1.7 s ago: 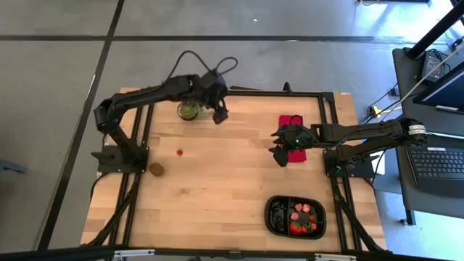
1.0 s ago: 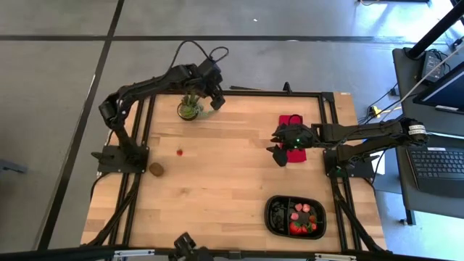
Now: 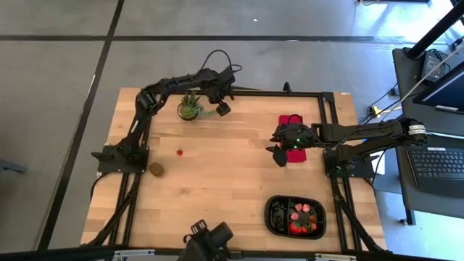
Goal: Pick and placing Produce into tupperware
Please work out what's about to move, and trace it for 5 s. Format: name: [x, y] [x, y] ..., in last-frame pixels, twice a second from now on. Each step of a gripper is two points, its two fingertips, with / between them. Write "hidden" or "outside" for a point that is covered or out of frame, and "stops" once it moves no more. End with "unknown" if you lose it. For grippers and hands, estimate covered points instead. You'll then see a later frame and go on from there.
robot's left gripper: [217, 102]/[223, 111] [217, 102]/[222, 111] [217, 104]/[221, 112] [216, 105]/[220, 112] [216, 106]/[220, 112] [217, 107]/[219, 111] [218, 108]/[218, 110] [218, 111]/[219, 112] [231, 123]/[231, 124] [238, 164]/[237, 166] [257, 202]/[257, 202]
robot's right gripper: [266, 149]/[270, 141] [267, 149]/[270, 141] [267, 150]/[271, 141] [267, 150]/[271, 141] [267, 150]/[271, 141] [267, 150]/[271, 141] [267, 150]/[271, 141] [267, 150]/[271, 141] [268, 150]/[271, 142] [272, 152]/[277, 145] [286, 162]/[291, 156]

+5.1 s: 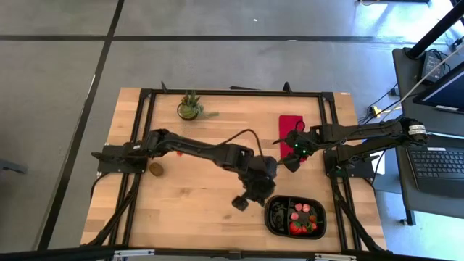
robot's left gripper: [263, 205]/[263, 205] [249, 186]/[249, 186] [231, 152]/[231, 152] [216, 137]/[216, 149] [212, 136]/[212, 153] [205, 140]/[209, 155] [190, 164]/[196, 178] [173, 194]/[183, 203] [164, 221]/[175, 228] [164, 227]/[173, 236] [165, 235]/[172, 246]
robot's right gripper: [287, 162]/[292, 156] [288, 164]/[294, 157] [287, 165]/[292, 159] [287, 166]/[292, 159] [286, 166]/[291, 159] [281, 165]/[285, 158] [276, 165]/[280, 157] [277, 165]/[279, 157] [274, 165]/[277, 157] [272, 164]/[275, 156] [268, 163]/[271, 155]

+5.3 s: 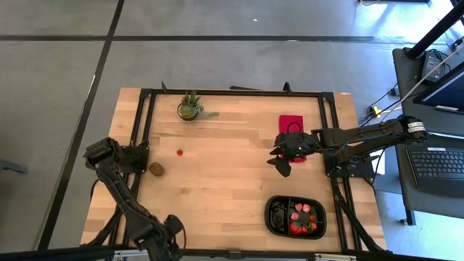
robot's left gripper: [166, 240]/[173, 250] [171, 244]/[177, 255] [184, 245]/[188, 257] [194, 248]/[198, 260] [173, 253]/outside [166, 250]/[175, 260] [164, 247]/[173, 255] [167, 243]/[175, 252] stops

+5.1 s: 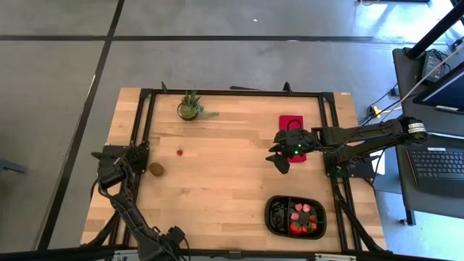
robot's left gripper: [169, 245]/[174, 251] [170, 246]/[173, 250] [172, 245]/[175, 248] [175, 244]/[178, 248] [176, 239]/[179, 241] [174, 242]/[178, 245] [172, 244]/[176, 247] [170, 245]/[176, 250] [169, 245]/[175, 251] stops

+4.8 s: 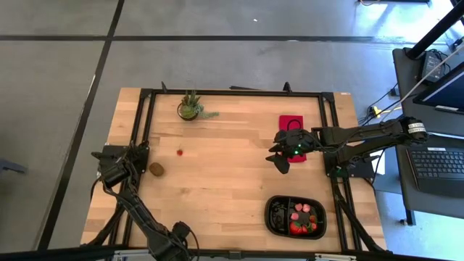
robot's left gripper: [168, 248]/[173, 252] [169, 248]/[172, 251] [172, 247]/[173, 248] [192, 219]/[193, 221] [255, 209]/[255, 212] [273, 205]/[273, 208] [274, 206]/[274, 211] [275, 205]/[273, 216] [246, 160]/[247, 173] [218, 150]/[220, 163] [213, 145]/[216, 158]

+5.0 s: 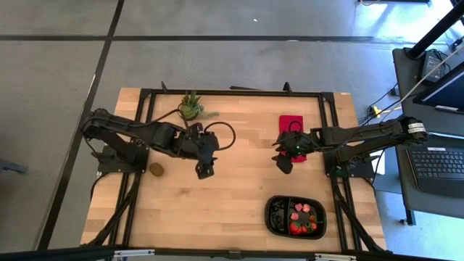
robot's left gripper: [213, 145]/[216, 158] [198, 137]/[205, 147] [178, 138]/[187, 145] [177, 143]/[185, 149] [178, 143]/[185, 148] [179, 145]/[184, 149] [180, 145]/[184, 147] [179, 144]/[184, 147] [176, 144]/[182, 148] stops

